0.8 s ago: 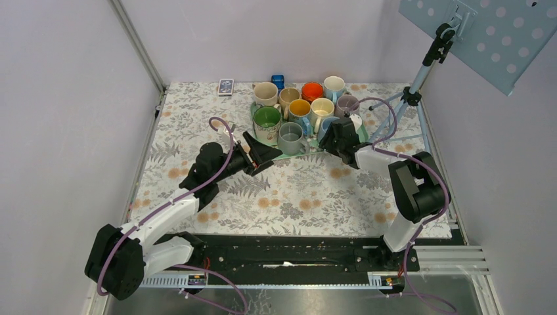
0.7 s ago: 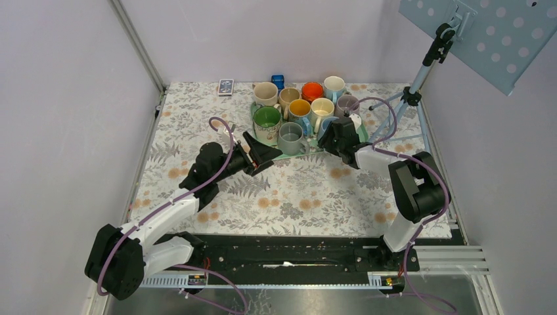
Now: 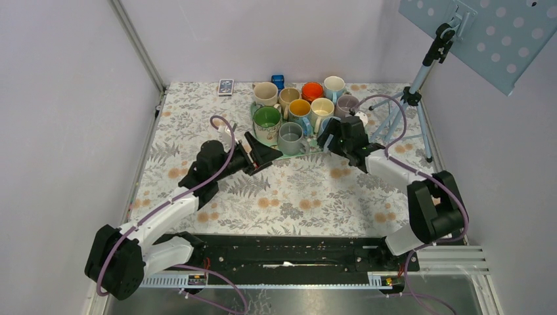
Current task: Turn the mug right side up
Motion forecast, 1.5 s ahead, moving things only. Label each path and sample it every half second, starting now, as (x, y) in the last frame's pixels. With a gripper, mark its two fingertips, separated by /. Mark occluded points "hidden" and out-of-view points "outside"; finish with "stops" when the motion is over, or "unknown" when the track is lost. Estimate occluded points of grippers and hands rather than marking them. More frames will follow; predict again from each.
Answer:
robot's left gripper: (272, 161)/(282, 152) (263, 143)/(278, 137) (244, 131)/(265, 125) (240, 133)/(262, 128)
robot's right gripper: (319, 139)/(338, 147) (325, 131)/(347, 137) (330, 124)/(351, 125) (328, 123)/(349, 124)

